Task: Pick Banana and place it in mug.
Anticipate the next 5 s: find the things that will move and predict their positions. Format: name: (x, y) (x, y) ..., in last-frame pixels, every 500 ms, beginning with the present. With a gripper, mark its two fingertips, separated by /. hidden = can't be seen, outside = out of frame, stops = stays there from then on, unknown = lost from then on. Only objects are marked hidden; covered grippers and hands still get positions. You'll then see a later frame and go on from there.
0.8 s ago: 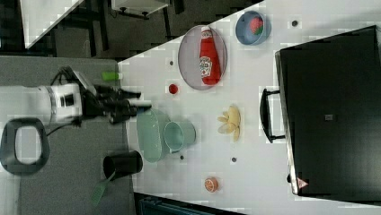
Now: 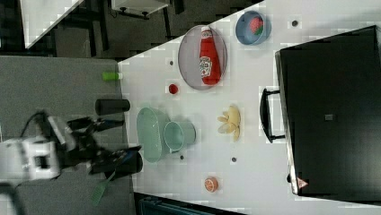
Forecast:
peeled yellow toy banana: (231, 122) (231, 122) (231, 122) (231, 121) (232, 120) (232, 119) (205, 123) (167, 128) (135, 135) (131, 145) (138, 148)
black robot gripper: (124, 122)/(142, 147) (161, 121)/(178, 142) (198, 119)/(214, 137) (216, 118)/(231, 133) (220, 117)/(234, 128) (224, 117)/(237, 124) (199, 120)/(212, 127) (161, 126)/(175, 133) (129, 132)/(143, 139) (127, 142)/(138, 149) (133, 144)/(143, 153)

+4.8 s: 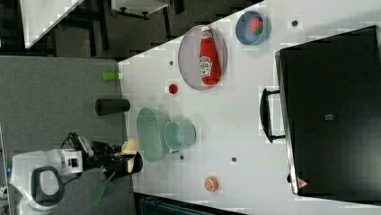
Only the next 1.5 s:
peeled yellow toy banana: (129, 151) (150, 142) (170, 134) (178, 136)
black robot gripper: (126, 148)/(136, 155) (145, 139)/(154, 149) (161, 131)/(171, 144) (155, 130)/(163, 148)

